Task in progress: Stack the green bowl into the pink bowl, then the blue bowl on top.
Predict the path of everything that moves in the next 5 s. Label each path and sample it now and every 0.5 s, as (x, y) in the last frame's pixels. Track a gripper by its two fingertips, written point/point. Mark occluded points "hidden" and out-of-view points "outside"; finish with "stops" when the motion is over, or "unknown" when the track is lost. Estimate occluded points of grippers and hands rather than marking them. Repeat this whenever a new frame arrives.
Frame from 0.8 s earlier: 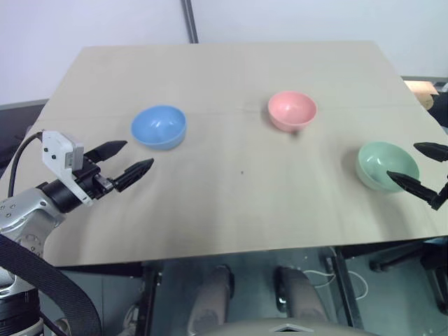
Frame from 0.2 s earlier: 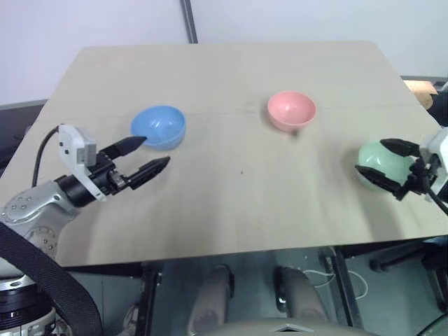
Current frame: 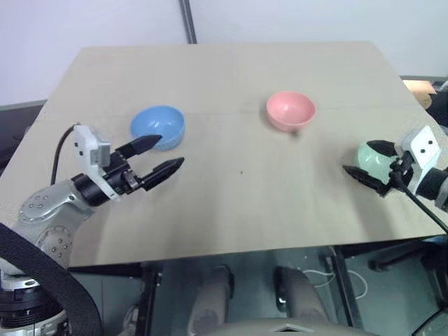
pink bowl: (291, 111) (285, 110) (285, 109) (284, 105) (251, 139) (247, 155) (249, 154) (250, 154) (248, 154) stops
green bowl: (386, 167) (382, 164) (381, 163) (381, 163) (381, 163) (381, 163) (383, 163) (387, 157) (319, 135) (259, 138) (246, 150)
left gripper: (162, 136)/(184, 158) (173, 141)/(196, 161) (156, 153)/(184, 172) (147, 156)/(178, 174) (133, 147)/(165, 161) (143, 139)/(171, 157) (186, 152)/(195, 187) (203, 156)/(206, 197) (179, 142)/(193, 171) (149, 130)/(175, 150) (145, 128)/(167, 146)
right gripper: (366, 143)/(342, 166) (316, 124)/(300, 150) (291, 117)/(278, 141) (281, 123)/(276, 132) (250, 160)/(246, 167) (253, 152)/(251, 186) (337, 150)/(318, 174) (366, 157)/(351, 167) (303, 150)/(295, 157) (256, 132)/(244, 156) (261, 120)/(246, 156)

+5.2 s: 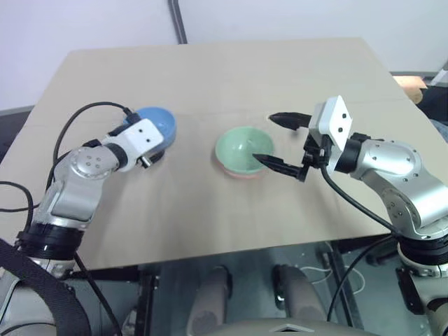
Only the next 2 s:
blue bowl: (148, 129) (162, 106) (233, 115) (251, 148) (252, 146)
left gripper: (149, 128)/(167, 146) (170, 125)/(176, 131) (236, 120)/(241, 138) (222, 120)/(233, 152) (181, 125)/(204, 150)
right gripper: (268, 117)/(252, 155) (284, 115)/(264, 150) (313, 115)/(288, 147) (323, 129)/(299, 158) (326, 147)/(307, 174)

